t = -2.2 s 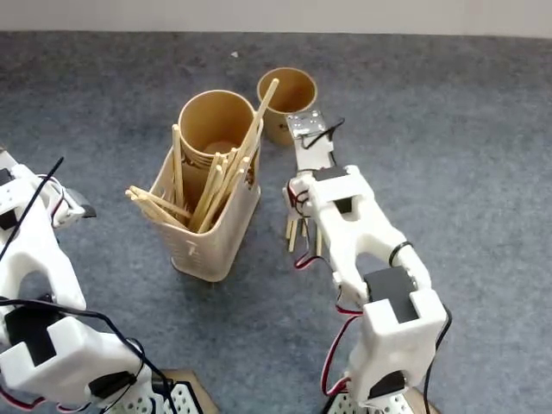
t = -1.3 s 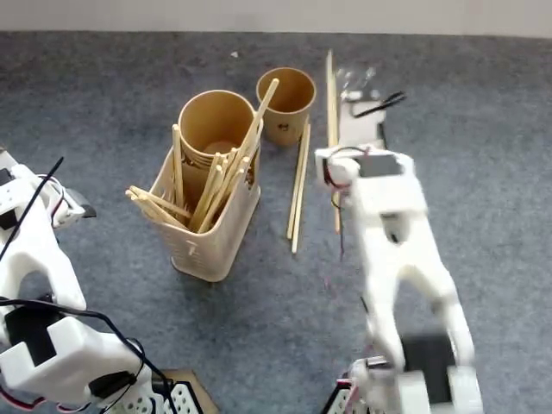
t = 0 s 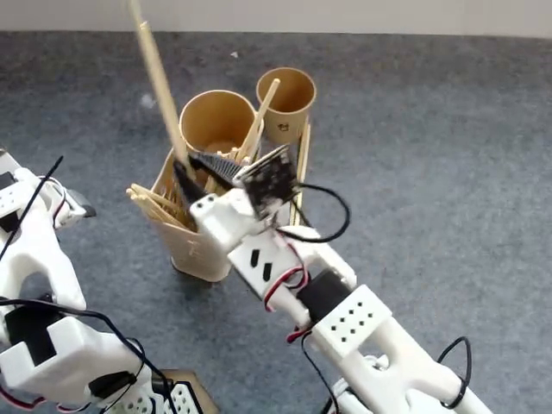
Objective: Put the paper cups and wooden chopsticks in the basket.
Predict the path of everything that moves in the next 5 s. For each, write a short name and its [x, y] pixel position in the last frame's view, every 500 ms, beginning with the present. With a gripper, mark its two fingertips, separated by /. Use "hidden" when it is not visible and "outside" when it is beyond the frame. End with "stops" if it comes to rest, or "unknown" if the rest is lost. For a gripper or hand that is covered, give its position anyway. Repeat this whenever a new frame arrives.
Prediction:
wooden chopstick: [171, 116] [190, 105] [187, 174] [199, 192] stops
wooden chopstick: [178, 132] [194, 116] [175, 184] [176, 202] stops
wooden chopstick: [298, 179] [298, 179] [298, 179] [298, 179] [298, 179] [298, 179] [298, 175] [297, 169] [297, 165] [302, 158] [322, 110]
wooden chopstick: [301, 189] [301, 189] [301, 189] [301, 189] [301, 189] [301, 189] [301, 184] [300, 176] [302, 171] [306, 165] [324, 119]
right gripper: [176, 161]/[190, 155] [193, 144]/[209, 136] [187, 152]/[212, 131] [278, 177]/[308, 164] [289, 202]/[320, 193] [285, 206]/[314, 199] [287, 198]/[310, 193] [291, 185]/[307, 182] [295, 177]/[305, 175] [300, 167]/[309, 166] [318, 125]/[328, 124]

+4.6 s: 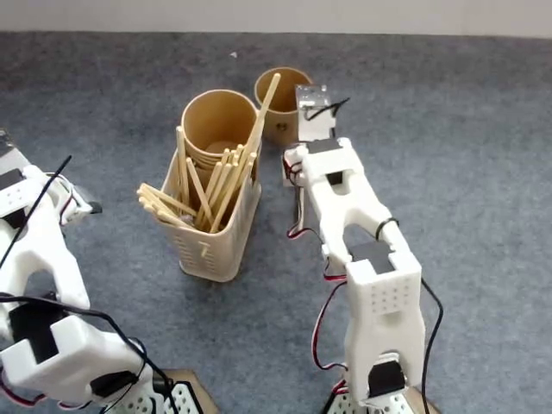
wooden chopstick: [202, 193] [202, 193] [202, 193] [201, 194] [197, 200] [193, 206] stops
wooden chopstick: [303, 156] [326, 98] [258, 70] [184, 115] [186, 134] [208, 136] [208, 136] [209, 135] [211, 135] [218, 183] [219, 194]
wooden chopstick: [307, 164] [329, 108] [261, 79] [188, 124] [191, 141] [204, 148] [204, 148] [216, 155] [250, 171] [235, 191] [232, 195]
left gripper: [92, 211]/[101, 209] [92, 211]/[101, 209] [92, 212]/[101, 209] [93, 213]/[102, 210] [92, 211]/[101, 209] [80, 189]/[98, 181] [73, 129]/[121, 107] [91, 91]/[165, 60] [93, 93]/[168, 62] [173, 103]/[243, 84] [197, 112]/[265, 101]
right gripper: [301, 166]/[310, 164] [323, 115]/[333, 114] [252, 81]/[267, 78] [188, 148]/[202, 143] [191, 158]/[214, 145] [284, 157]/[335, 134] [386, 200]/[430, 191] [359, 243]/[376, 240] [354, 251]/[367, 249] stops

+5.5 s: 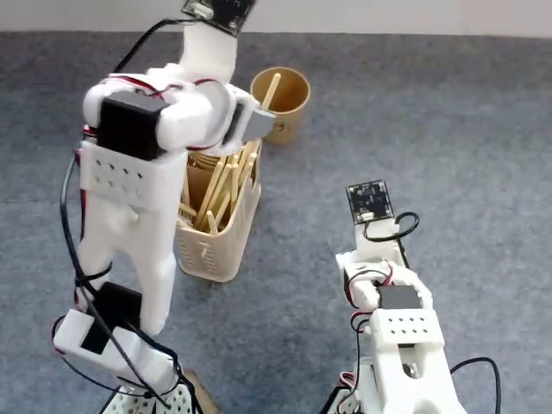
beige plastic basket: [211, 200] [211, 200] [211, 200] [211, 200] [211, 200] [211, 200] [211, 200] [211, 200] [200, 190] [148, 146] [106, 127]
wooden chopstick: [186, 207] [183, 207] [180, 207] [179, 207] [179, 207] [179, 207] [179, 207] [179, 207] [169, 198] [116, 153] [78, 135]
wooden chopstick: [177, 204] [177, 204] [177, 204] [177, 204] [177, 204] [177, 204] [177, 204] [177, 204] [167, 195] [115, 154] [75, 137]
wooden chopstick: [219, 195] [218, 195] [217, 196] [216, 196] [216, 196] [216, 196] [216, 196] [216, 196] [203, 185] [147, 136] [105, 111]
wooden chopstick: [232, 195] [231, 196] [230, 196] [229, 197] [229, 197] [229, 197] [229, 197] [229, 197] [215, 185] [158, 135] [116, 109]
left gripper: [205, 121]/[273, 117] [168, 114]/[237, 104] [131, 108]/[200, 90] [99, 130]/[156, 111] [69, 170]/[106, 155] [66, 168]/[100, 152] [79, 118]/[123, 99] [132, 170]/[180, 161] [149, 170]/[180, 167] [116, 129]/[130, 127] [67, 104]/[83, 98]
right gripper: [354, 252]/[367, 249] [354, 252]/[367, 249] [354, 252]/[367, 249] [347, 215]/[359, 214] [336, 152]/[347, 154] [348, 160]/[360, 161] [363, 224]/[375, 224] [363, 238]/[375, 237] stops

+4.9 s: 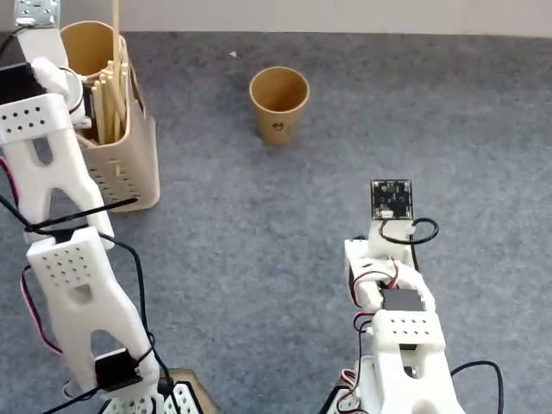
beige plastic basket: [107, 128] [101, 126] [100, 126] [100, 126] [100, 126] [100, 126] [100, 126] [100, 126] [98, 122] stops
brown paper cup: [280, 104] [280, 104] [280, 104] [280, 104] [277, 86] [273, 64] [220, 43] [94, 25] [63, 26] [80, 29] [86, 26]
wooden chopstick: [78, 135] [75, 135] [74, 135] [74, 135] [74, 135] [74, 135] [74, 135] [74, 135] [72, 128] [69, 126] [67, 131]
wooden chopstick: [77, 136] [70, 139] [69, 140] [69, 140] [69, 140] [69, 140] [69, 140] [69, 140] [67, 132] [64, 130] [61, 135]
wooden chopstick: [106, 111] [102, 108] [101, 107] [101, 107] [101, 107] [101, 107] [101, 107] [101, 107] [99, 101] [96, 100] [93, 104]
wooden chopstick: [116, 110] [112, 106] [111, 105] [111, 105] [111, 105] [111, 105] [111, 105] [111, 105] [109, 100] [106, 98] [103, 103]
left gripper: [76, 109]/[89, 105] [33, 87]/[59, 69] [198, 87]/[239, 72] [250, 98]/[283, 87] [247, 86]/[270, 79] [240, 69]/[256, 65] [187, 54]/[197, 51] [63, 41]/[74, 37] [34, 46]/[45, 40] [50, 50]/[67, 43] [55, 48]/[81, 38]
right gripper: [359, 237]/[371, 236] [358, 237]/[370, 236] [353, 241]/[365, 239] [349, 241]/[361, 240] stops

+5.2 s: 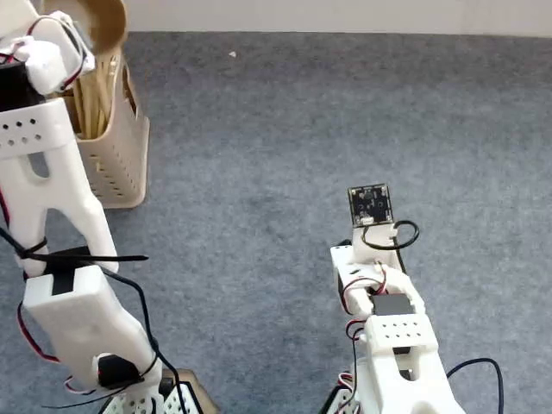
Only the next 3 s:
brown paper cup: [89, 24] [85, 36] [81, 48] [78, 57] stops
left gripper: [57, 47]/[86, 36] [46, 48]/[74, 36] [35, 49]/[62, 36] [19, 78]/[39, 64] [40, 185]/[48, 174] [111, 231]/[126, 230] [128, 255]/[141, 255]
right gripper: [345, 241]/[357, 239] [345, 241]/[357, 239] [345, 241]/[357, 239] [348, 241]/[360, 239] [363, 243]/[375, 242] [367, 253]/[380, 252] [361, 260]/[373, 260]

